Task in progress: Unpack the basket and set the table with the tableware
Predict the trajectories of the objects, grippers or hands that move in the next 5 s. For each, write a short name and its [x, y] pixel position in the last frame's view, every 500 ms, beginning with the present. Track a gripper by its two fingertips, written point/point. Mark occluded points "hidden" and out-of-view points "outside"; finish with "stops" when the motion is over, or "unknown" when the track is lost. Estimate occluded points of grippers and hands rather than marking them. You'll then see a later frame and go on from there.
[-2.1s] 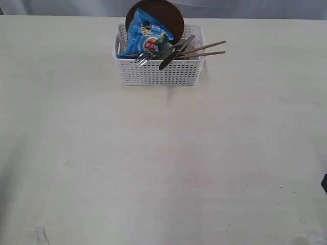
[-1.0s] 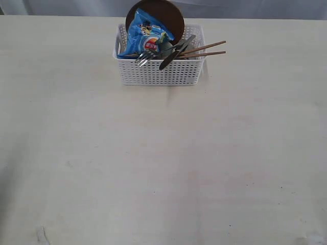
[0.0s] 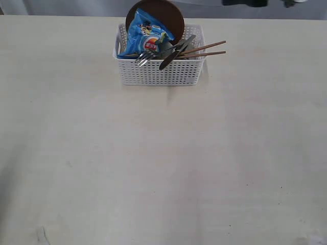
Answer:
brown round plate: [155, 23] [155, 23] [155, 23] [155, 22] [156, 18] [162, 7] hidden hidden [260, 13] [261, 59] [252, 74]
wooden chopstick: [190, 51] [190, 51] [190, 51] [187, 50] [183, 48] [180, 47] stops
metal fork: [162, 52] [162, 52] [162, 52] [161, 49] [158, 46] [158, 45] [159, 44] [162, 41] stops
metal table knife: [177, 53] [177, 53] [177, 53] [173, 51] [168, 48] [168, 46] [164, 44] [159, 43] stops
white perforated basket: [159, 56] [159, 56] [159, 56] [157, 54] [155, 51] stops
blue chip bag: [145, 35] [145, 35] [145, 35] [143, 32] [142, 28] [142, 26] stops
wooden chopstick: [190, 56] [190, 56] [190, 56] [186, 55] [180, 53] [178, 51] stops
robot's right gripper: [224, 0]/outside outside [156, 17]/outside [159, 20]/outside [163, 17]/[165, 10] outside outside outside outside [276, 59]/[282, 63] [267, 74]/[272, 78]

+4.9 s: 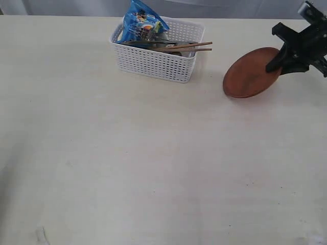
brown round plate: [252, 72] [250, 78] [248, 84] stops
wooden chopstick: [179, 47] [179, 47] [179, 47] [179, 47] [179, 47] [179, 47] [178, 47] [179, 44] [177, 32] [190, 29] [200, 17]
blue chip bag: [142, 25] [142, 25] [142, 25] [142, 25] [142, 25] [141, 25] [140, 25] [139, 25] [134, 17] stops
robot's right gripper: [267, 73]/[272, 78] [267, 77]/[284, 87] [269, 36]/[287, 39] [168, 9]/outside [160, 46]/[171, 30] [160, 49]/[167, 33] [158, 55]/[162, 41] [160, 50]/[160, 48] [161, 31]/[161, 29] [173, 37]/[173, 35] [185, 14]/[185, 13]

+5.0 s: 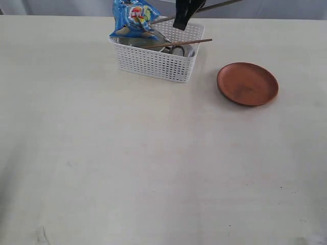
wooden chopstick: [197, 11] [253, 99] [276, 143] [321, 110] [310, 115] stops
metal fork: [163, 37] [163, 37] [163, 37] [163, 37] [163, 37] [163, 37] [163, 37] [163, 37] [164, 38] [166, 34] [168, 30]
robot's right gripper: [183, 16]/[184, 15] [273, 31]/[274, 30] [257, 133]/[259, 133] [324, 99]/[326, 99] [298, 65]/[324, 63] [149, 1]/outside [129, 20]/[147, 15] [132, 24]/[143, 21] [133, 23]/[140, 21] [139, 23]/[140, 23] [142, 9]/[142, 9]

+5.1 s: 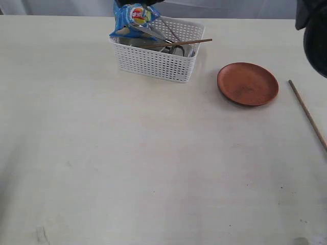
metal fork: [169, 29] [194, 4] [231, 17] [234, 74] [213, 157] [231, 165] [219, 160] [225, 159] stops
robot's right gripper: [142, 1]/[143, 1] outside outside [213, 61]/[214, 61] [200, 115]/[201, 115] [216, 115]/[216, 115] [200, 109]/[214, 116] [220, 113]/[247, 113] [214, 149]/[234, 149] [213, 152]/[232, 151] [219, 156]/[227, 156]

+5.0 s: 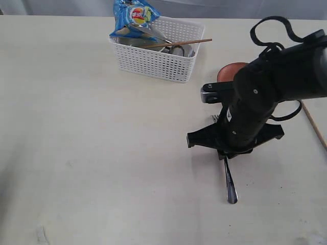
metal fork: [225, 159] [217, 166] [215, 168] [213, 170] stops
metal table knife: [161, 38] [161, 38] [161, 38] [161, 38] [161, 38] [161, 38] [161, 38] [166, 23] [173, 3] [181, 12] [168, 60]
blue chip bag: [135, 19] [135, 19] [135, 19] [135, 19] [135, 19] [135, 19] [134, 18] [136, 21] [139, 25] stops
robot's right gripper: [220, 158]/[228, 157] [214, 170]/[217, 170] [208, 175]/[212, 176] [180, 105]/[206, 101] [148, 35]/[169, 26] [152, 45]/[167, 31] [148, 39]/[155, 32] [154, 16]/[155, 16] outside outside [153, 25]/[154, 25]

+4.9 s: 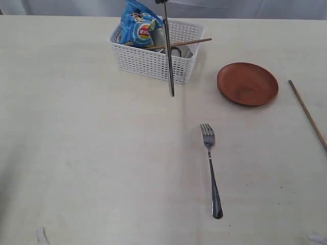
metal table knife: [167, 36] [171, 156] [182, 167] [184, 175] [180, 170] [182, 166] stops
robot's right gripper: [156, 1]/[157, 1] [162, 126]/[163, 126] [179, 148]/[179, 148] [168, 154]/[169, 154] [171, 144]/[172, 144] [178, 148]/[179, 148] [169, 145]/[189, 147] [185, 169]/[205, 164] [178, 173]/[198, 167] [178, 181]/[197, 175] [182, 178]/[188, 177]

